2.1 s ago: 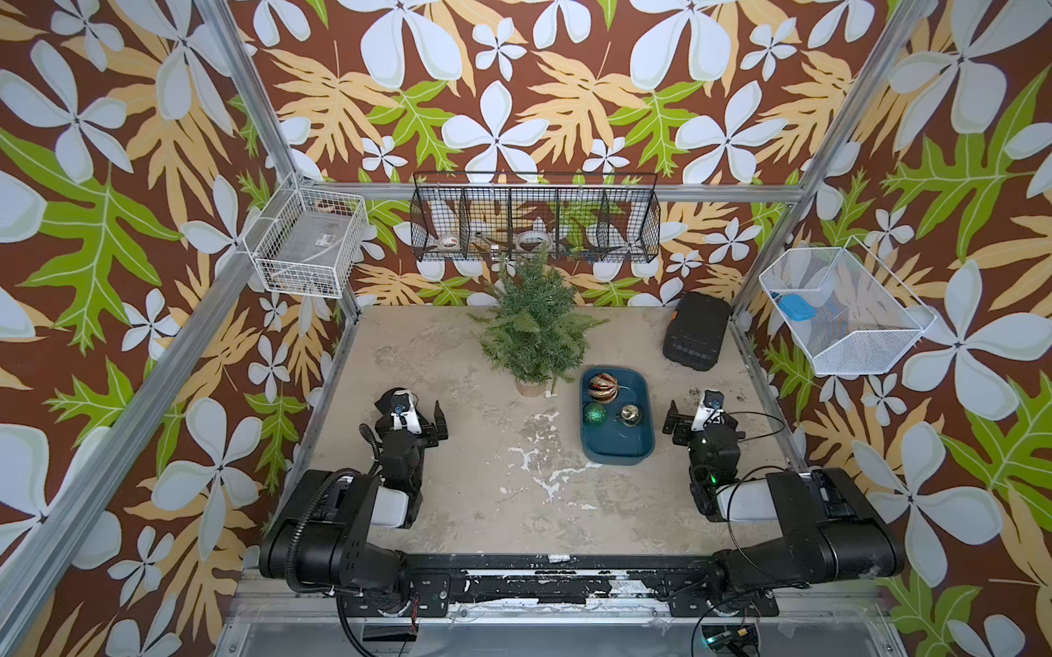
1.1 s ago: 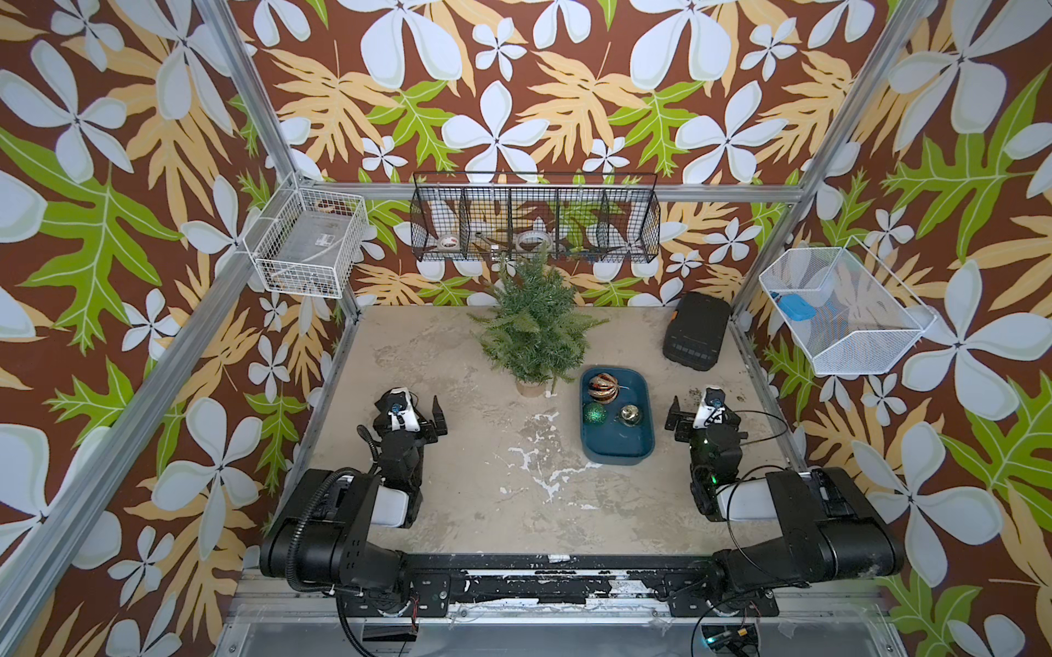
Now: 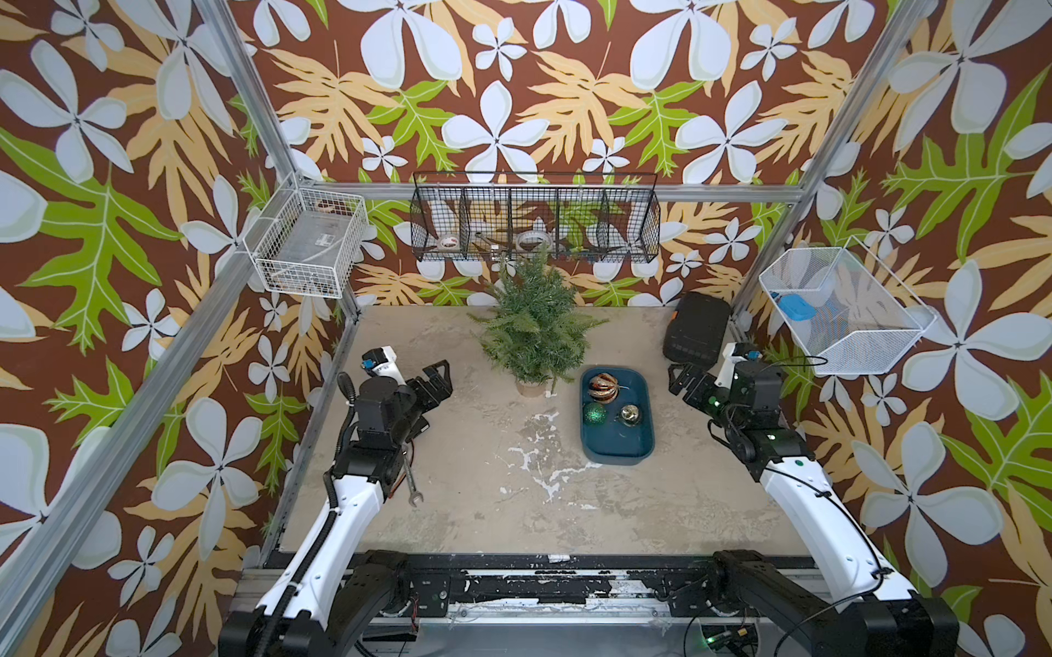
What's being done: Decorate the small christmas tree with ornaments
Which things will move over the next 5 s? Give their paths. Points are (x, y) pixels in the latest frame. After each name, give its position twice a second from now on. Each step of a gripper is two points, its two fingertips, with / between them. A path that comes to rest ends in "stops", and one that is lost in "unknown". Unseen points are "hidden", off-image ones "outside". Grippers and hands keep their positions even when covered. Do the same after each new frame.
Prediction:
red and gold striped ornament: (603, 388) (603, 388) (603, 388) (603, 388) (603, 388) (605, 381) (623, 361) (620, 358) (609, 362) (607, 368) (607, 371)
robot's left gripper: (415, 381)/(446, 364) (459, 404)/(484, 397) (471, 425)/(493, 420) (471, 426)/(493, 420) (471, 428)/(492, 422) (471, 430)/(493, 422) (473, 419)/(492, 413) (484, 405)/(499, 403) (515, 402)/(529, 404) (553, 395)/(565, 398) (569, 392)/(577, 397)
robot's right gripper: (672, 368)/(705, 387) (634, 377)/(668, 390) (602, 384)/(634, 393) (594, 385)/(625, 393) (590, 388)/(617, 396) (594, 382)/(618, 389) (611, 362)/(637, 368) (609, 362)/(633, 362) (597, 370)/(616, 365) (600, 380)/(614, 371) (602, 385)/(613, 377)

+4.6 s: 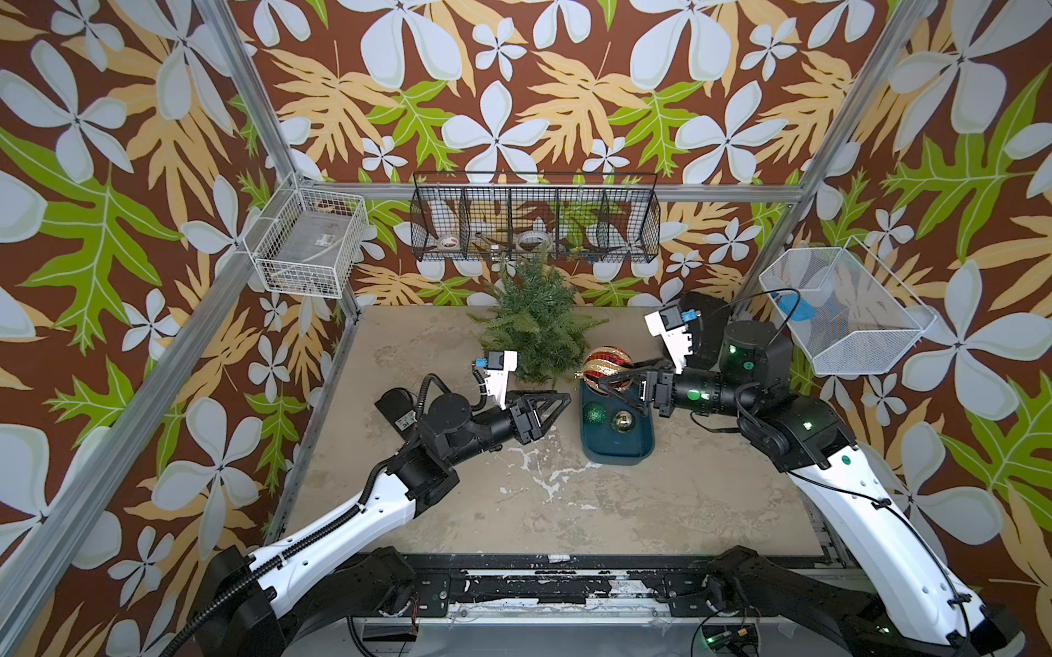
red and gold striped ornament: (607, 370) (607, 371) (608, 372) (606, 374) (597, 370) (586, 354) (576, 342) (573, 336) stops
robot's left gripper: (556, 392)/(568, 396) (571, 394)/(579, 399) (579, 396)/(580, 397) (567, 390)/(568, 390) (554, 389)/(555, 389) (545, 377)/(547, 378) (541, 364)/(543, 365) (533, 351)/(535, 352) (531, 341)/(533, 341) stops
robot's right gripper: (600, 382)/(613, 373) (602, 386)/(613, 377) (603, 385)/(613, 376) (601, 385)/(613, 377) (588, 387)/(600, 378) (578, 363)/(593, 355) (567, 358)/(581, 348) (563, 349)/(578, 340) stops

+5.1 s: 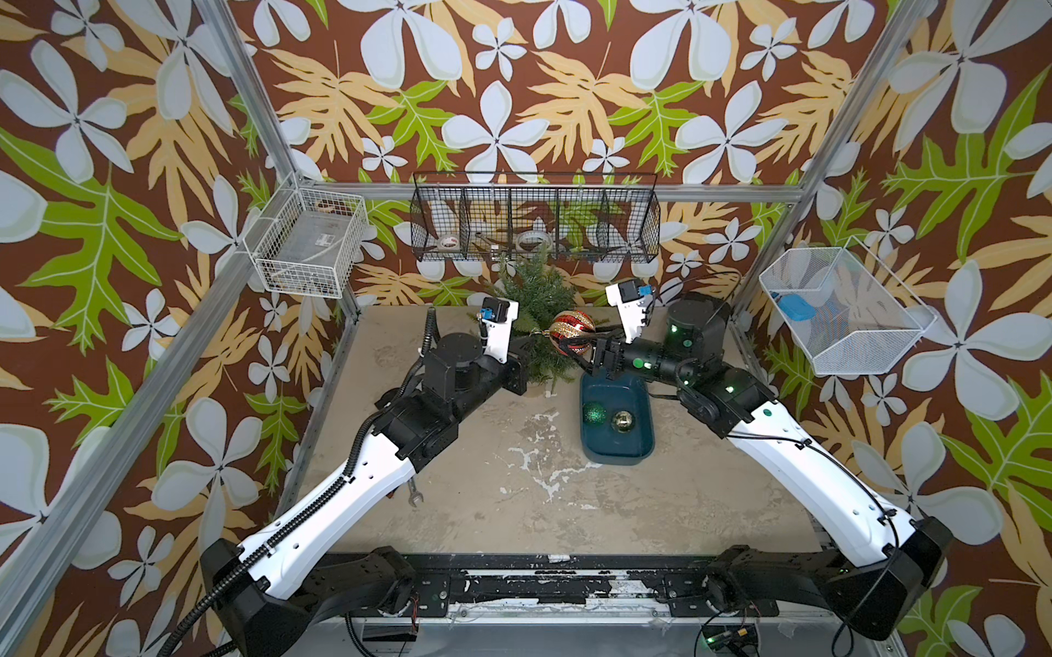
red and gold striped ornament: (572, 333) (571, 332) (569, 328) (570, 326) (569, 328) (570, 335) (553, 347) (535, 359) stops
robot's left gripper: (531, 339)/(532, 339) (531, 339)/(533, 339) (528, 332)/(530, 333) (529, 331)/(530, 332) (531, 334)/(533, 334) (531, 337)/(532, 337) (531, 331)/(532, 332) (531, 331)/(533, 332) (518, 337)/(533, 343) (501, 342)/(532, 354) (483, 352)/(523, 366)
robot's right gripper: (561, 343)/(579, 335) (560, 343)/(579, 335) (558, 337)/(577, 329) (559, 335)/(578, 328) (558, 338)/(576, 330) (560, 344)/(579, 336) (559, 348)/(582, 340) (570, 356)/(595, 346) (583, 365)/(611, 355) (596, 365)/(627, 355) (613, 368)/(649, 363)

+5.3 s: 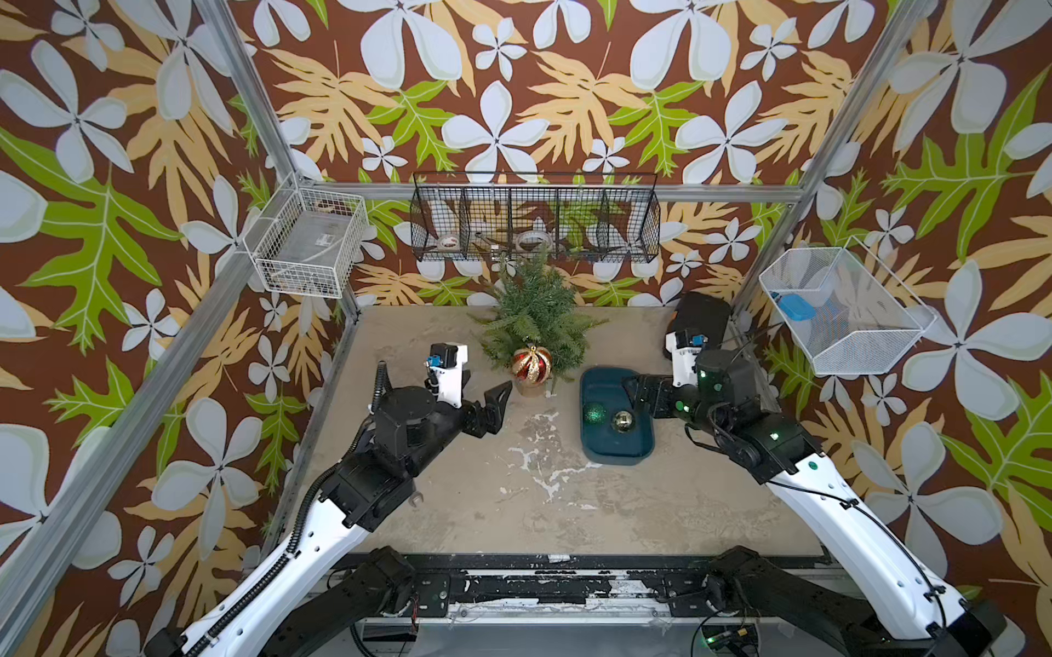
green glitter ornament: (595, 414) (595, 414) (595, 414) (595, 414) (595, 414) (595, 412) (597, 405) (605, 390) (618, 371) (624, 356) (614, 349)
robot's left gripper: (470, 373)/(510, 384) (461, 414)/(497, 418) (468, 434)/(500, 436) (469, 435)/(501, 436) (470, 436)/(500, 437) (471, 437)/(500, 438) (474, 434)/(503, 435) (477, 430)/(506, 432) (483, 399)/(513, 403) (496, 354)/(525, 360) (512, 318)/(528, 321)
robot's right gripper: (622, 381)/(659, 381) (603, 410)/(631, 413) (588, 410)/(613, 414) (587, 413)/(611, 417) (584, 412)/(609, 417) (584, 415)/(607, 419) (587, 407)/(608, 410) (592, 396)/(614, 399) (607, 374)/(628, 374) (613, 361)/(631, 356) (603, 354)/(617, 349)

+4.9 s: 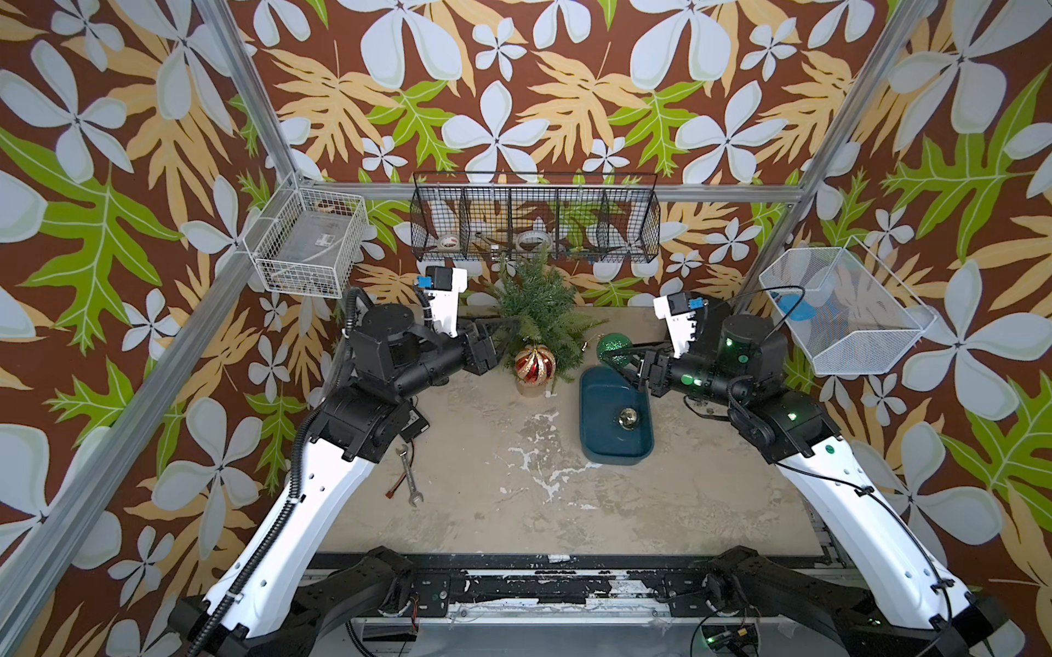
robot's left gripper: (502, 319)/(520, 322) (538, 323)/(552, 329) (565, 330)/(582, 340) (569, 330)/(586, 340) (572, 332)/(590, 342) (583, 333)/(584, 334) (595, 323)/(596, 323) stops
robot's right gripper: (604, 355)/(619, 350) (597, 352)/(608, 347) (598, 352)/(609, 348) (599, 352)/(610, 348) (600, 350)/(611, 346) (603, 349)/(615, 346) (610, 342)/(621, 341) (620, 336)/(632, 337) (614, 335)/(625, 338) stops

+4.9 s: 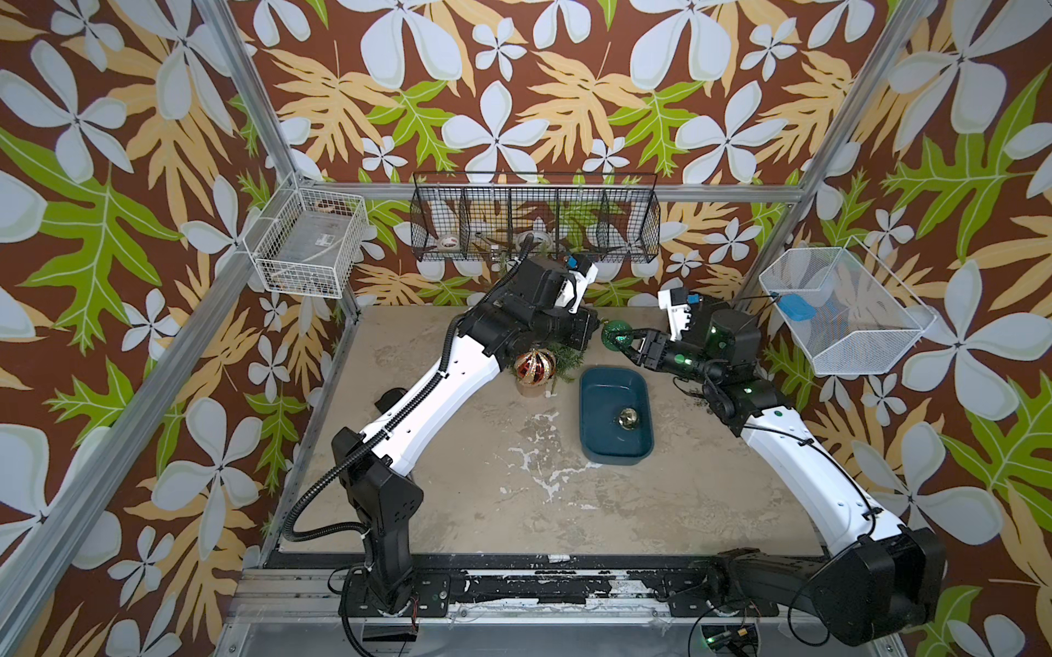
green glitter ornament: (616, 335) (614, 334) (612, 333) (611, 332) (609, 333) (607, 334) (603, 347) stops
robot's left gripper: (599, 324)/(601, 325) (599, 323)/(600, 324) (596, 321)/(598, 321) (592, 318)/(593, 318) (593, 321)/(594, 322) (593, 322)/(594, 322) (592, 323)/(594, 323) (592, 323)/(593, 323) (589, 320)/(590, 320) (583, 316)/(591, 319) (578, 313)/(593, 317)

